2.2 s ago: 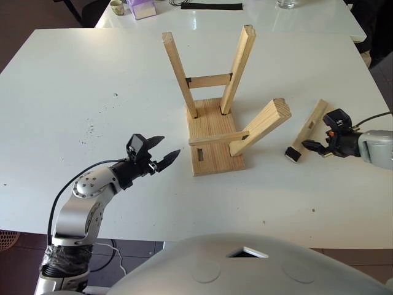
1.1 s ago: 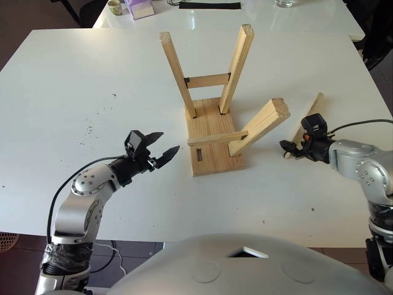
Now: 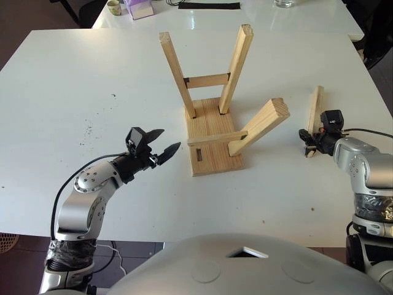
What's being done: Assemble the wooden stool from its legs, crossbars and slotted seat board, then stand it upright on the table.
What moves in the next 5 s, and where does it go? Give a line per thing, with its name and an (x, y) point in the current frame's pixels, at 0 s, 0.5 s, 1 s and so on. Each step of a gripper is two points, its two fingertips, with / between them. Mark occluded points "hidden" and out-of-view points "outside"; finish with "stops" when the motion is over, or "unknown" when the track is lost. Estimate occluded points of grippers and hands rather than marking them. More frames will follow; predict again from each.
wooden stool leg: (314, 121) (314, 127) (295, 117) (295, 116) (295, 116) (295, 116) (294, 111) (337, 15) (289, 3) (260, 5) (261, 6)
left gripper: (165, 130)/(181, 142) (138, 106)/(158, 115) (112, 66)/(136, 73) (124, 62)/(148, 70) (136, 58)/(160, 68) (141, 58)/(165, 68) (142, 52)/(166, 62) (197, 0)/(224, 9) (222, 0)/(244, 0) (212, 0)/(230, 0) (222, 0)/(239, 0)
right gripper: (300, 130)/(319, 124) (297, 136)/(316, 128) (295, 121)/(309, 117) (298, 124)/(313, 120) (301, 126)/(317, 124) (291, 133)/(307, 128) (291, 134)/(305, 129) (329, 44)/(351, 41) (281, 11)/(308, 1) (259, 24)/(281, 7) (264, 28)/(283, 10)

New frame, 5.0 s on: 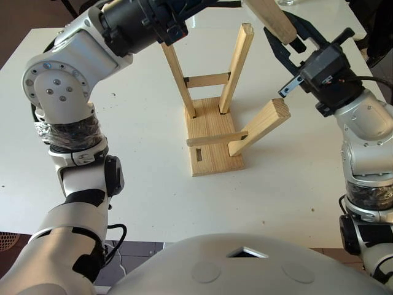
wooden stool leg: (261, 6) (241, 7) (210, 55) (179, 104) (155, 141) (157, 137) (158, 132) (159, 131) (157, 121) (160, 125) (163, 127)
wooden stool with slotted seat: (220, 112) (220, 112) (220, 112) (220, 112) (219, 111) (217, 107) (215, 103) (215, 101) (216, 100) (217, 100) (214, 103)
left gripper: (222, 0)/(239, 0) (212, 0)/(228, 0) (195, 47)/(207, 53) (177, 94)/(187, 107) (164, 131)/(170, 149) (165, 127)/(171, 145) (166, 123)/(172, 141) (168, 123)/(174, 141) (167, 113)/(172, 131) (169, 117)/(174, 134) (174, 120)/(177, 138)
right gripper: (264, 28)/(283, 10) (260, 44)/(281, 16) (270, 64)/(288, 42) (279, 84)/(295, 67) (286, 102)/(299, 89) (282, 106)/(294, 92) (278, 110)/(290, 96) (276, 112)/(289, 97) (275, 114)/(287, 100) (273, 116)/(284, 103) (272, 117)/(284, 103)

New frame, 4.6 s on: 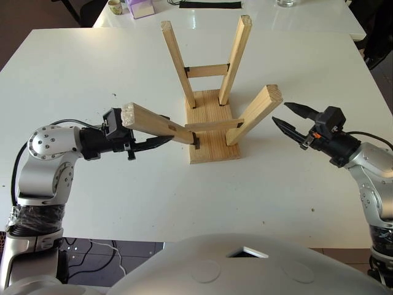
wooden stool leg: (160, 127) (163, 127) (174, 116) (181, 109) (185, 106) (186, 104) (187, 101) (188, 100) (190, 97) (192, 95) (189, 99)
wooden stool with slotted seat: (217, 100) (214, 103) (218, 95) (221, 90) (222, 88) (222, 86) (222, 84) (222, 83) (222, 80) (221, 77) (217, 79)
left gripper: (170, 118)/(174, 136) (174, 121)/(177, 139) (182, 112)/(186, 128) (188, 106)/(193, 122) (191, 103)/(196, 119) (192, 102)/(198, 116) (192, 99)/(198, 113) (193, 98)/(199, 112) (195, 96)/(201, 109) (197, 94)/(202, 107) (194, 98)/(199, 111)
right gripper: (272, 117)/(284, 103) (271, 117)/(284, 103) (264, 120)/(275, 106) (253, 138)/(262, 123) (231, 143)/(240, 130) (207, 134)/(216, 123) (200, 124)/(210, 114) (197, 120)/(207, 109) (194, 120)/(204, 108) (223, 130)/(232, 117) (258, 120)/(266, 108)

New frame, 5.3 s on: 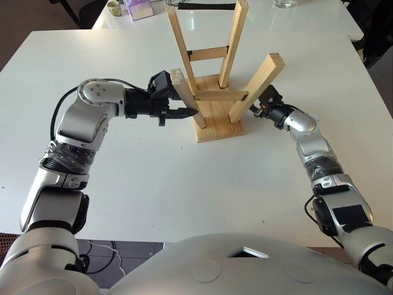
right gripper: (243, 101)/(252, 91) (239, 120)/(245, 108) (266, 118)/(273, 104) (215, 0)/(220, 0) (204, 78)/(201, 61) (202, 68)/(199, 49) (204, 55)/(206, 35) (217, 33)/(237, 17) (200, 38)/(219, 25) (192, 97)/(204, 85) (186, 47)/(205, 35)

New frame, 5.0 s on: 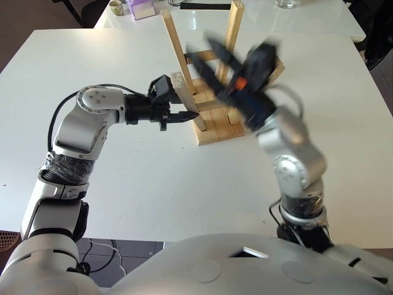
wooden stool leg: (189, 102) (185, 104) (186, 106) (193, 108) (190, 109) (208, 125) (220, 125) (241, 126) (247, 128) (266, 133) (288, 139)
wooden stool with slotted seat: (217, 84) (214, 86) (215, 87) (222, 88) (219, 90) (217, 101) (215, 101) (209, 110) (208, 113) (221, 112) (237, 110)
left gripper: (193, 101)/(200, 114) (191, 103)/(197, 117) (191, 105)/(197, 119) (199, 107)/(205, 121) (199, 116)/(207, 132) (171, 115)/(181, 133) (203, 124)/(213, 149) (230, 126)/(241, 153) (190, 146)/(197, 173) (169, 138)/(179, 162) (157, 122)/(171, 143)
right gripper: (186, 47)/(205, 35) (220, 71)/(236, 59) (253, 86)/(268, 74) (267, 71)/(285, 59) (259, 84)/(273, 72) (270, 146)/(276, 132) (252, 150)/(257, 136) (247, 132)/(252, 120) (259, 140)/(266, 127) (261, 152)/(268, 139) (260, 164)/(267, 151)

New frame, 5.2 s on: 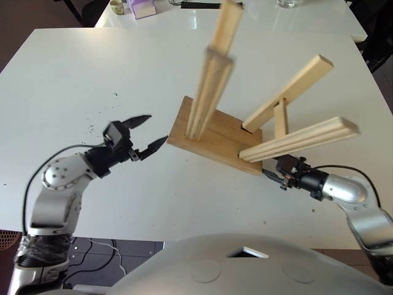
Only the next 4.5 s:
wooden stool leg: (297, 141) (276, 119) (261, 106) (260, 106) (263, 107) (266, 109) (274, 93) (273, 97) (259, 122) (267, 114)
wooden stool with slotted seat: (244, 109) (231, 122) (223, 131) (222, 132) (224, 133) (228, 134) (232, 120) (231, 113) (222, 133) (237, 122)
left gripper: (152, 116)/(168, 136) (149, 124)/(164, 146) (146, 139)/(158, 162) (152, 156)/(160, 177) (172, 163)/(178, 178) (177, 163)/(182, 175) (175, 150)/(180, 163) (163, 134)/(167, 142) (137, 146)/(141, 142) (165, 122)/(167, 117)
right gripper: (259, 169)/(266, 155) (275, 165)/(280, 149) (285, 164)/(288, 147) (279, 168)/(283, 153) (264, 174)/(269, 160) (262, 179)/(267, 165) (273, 172)/(276, 159) (301, 158)/(305, 149) (343, 152)/(349, 155) (309, 120)/(313, 117)

